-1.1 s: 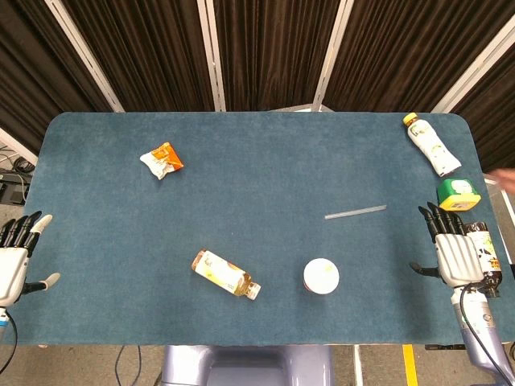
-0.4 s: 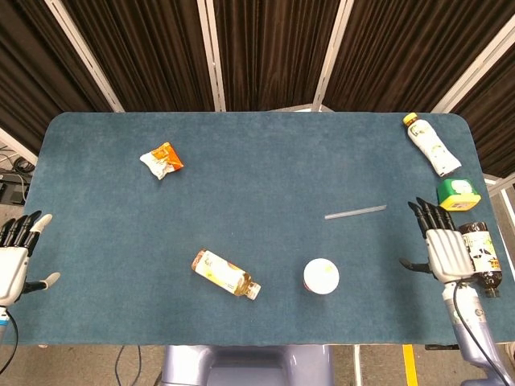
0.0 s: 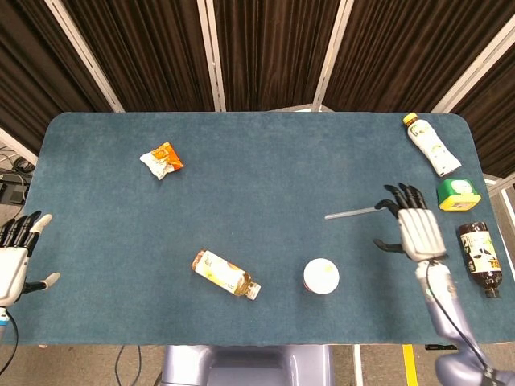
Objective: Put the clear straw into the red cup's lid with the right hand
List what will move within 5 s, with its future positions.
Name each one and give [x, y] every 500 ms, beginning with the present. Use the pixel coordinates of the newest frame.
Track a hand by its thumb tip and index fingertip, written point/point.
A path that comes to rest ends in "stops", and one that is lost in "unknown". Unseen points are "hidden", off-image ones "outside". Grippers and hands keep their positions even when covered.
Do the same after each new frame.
clear straw: [356, 212] [356, 212] [356, 212] [356, 212] [356, 212] [355, 216] [348, 216] [336, 200] [344, 198] [358, 209] [353, 225]
right robot hand: [374, 240]/[376, 207] [348, 231]/[350, 210] [340, 223]/[342, 210] [338, 219]/[339, 211] [340, 217]/[341, 212] [339, 218]/[340, 213] [332, 216]/[333, 210] [328, 202]/[331, 195] [345, 196]/[349, 190] [363, 202]/[367, 197] [358, 221]/[362, 216]

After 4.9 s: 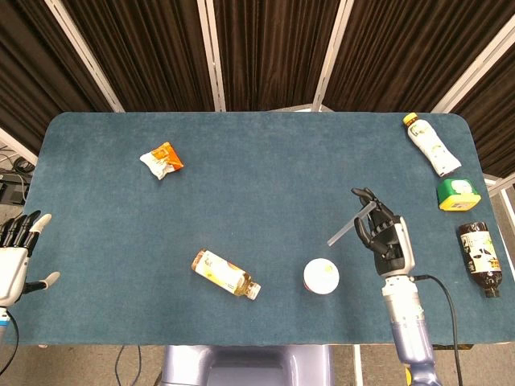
clear straw: [352, 224] [357, 232] [351, 245] [346, 252] [339, 252] [340, 249] [344, 248] [345, 250] [343, 253] [326, 268] [327, 272]
right robot hand: [357, 220]/[360, 215] [363, 229]/[366, 224] [357, 243]/[361, 237] [350, 250]/[353, 244] [340, 251]/[344, 245] [342, 248]/[346, 243] [347, 246]/[351, 240] [349, 247]/[353, 242] [347, 250]/[351, 245] [340, 254]/[344, 239] [346, 247]/[353, 224]

